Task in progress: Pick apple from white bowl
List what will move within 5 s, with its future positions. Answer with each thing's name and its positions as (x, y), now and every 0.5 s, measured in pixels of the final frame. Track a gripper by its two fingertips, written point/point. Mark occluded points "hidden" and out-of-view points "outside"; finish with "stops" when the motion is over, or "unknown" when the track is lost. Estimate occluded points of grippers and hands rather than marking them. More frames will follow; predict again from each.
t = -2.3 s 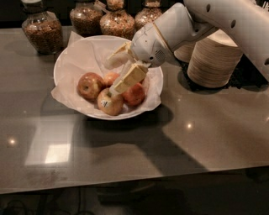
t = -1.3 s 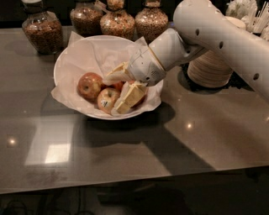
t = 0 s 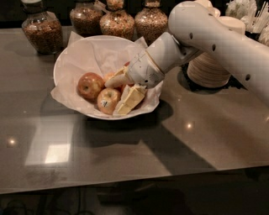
yellow-red apple with sticker: (110, 101) (110, 101) (110, 101) (110, 101) (110, 102) (112, 99) (114, 97) (117, 93) (123, 86) (129, 79) (127, 74)
red-yellow apple: (91, 86) (91, 86) (91, 86) (91, 86) (91, 86) (92, 88) (93, 89) (97, 93) (108, 100) stops
robot gripper: (106, 86)/(115, 115) (106, 86)/(114, 114) (106, 87)/(114, 113) (106, 87)/(113, 113) (107, 88)/(112, 111) (109, 85)/(115, 108) (111, 82)/(118, 104) (115, 77)/(121, 99) (123, 67)/(127, 90) (125, 60)/(130, 77) (126, 55)/(129, 59)

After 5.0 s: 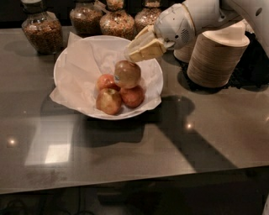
yellow-red apple with sticker: (127, 74) (101, 77) (89, 88) stops
robot gripper: (126, 55)/(129, 59) (125, 54)/(128, 59) (125, 54)/(128, 59) (121, 45)/(130, 73) (111, 39)/(127, 84) (94, 53)/(103, 81) (89, 57)/(97, 82) (90, 55)/(101, 86) (91, 54)/(104, 91) (90, 60)/(100, 90) (88, 66)/(96, 88)

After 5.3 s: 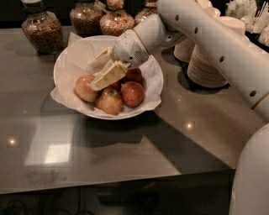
yellow-red apple with sticker: (89, 88) (89, 88) (89, 88) (89, 88) (89, 88) (89, 88) (89, 88) (89, 88) (97, 79) (109, 65) (120, 51)
robot gripper: (87, 71)/(93, 88) (86, 66)/(95, 94) (83, 69)/(91, 95) (82, 73)/(89, 98) (82, 74)/(88, 100) (81, 77)/(86, 100) (81, 77)/(86, 100) (82, 76)/(86, 99) (89, 67)/(95, 90) (99, 53)/(107, 77) (110, 39)/(119, 63)

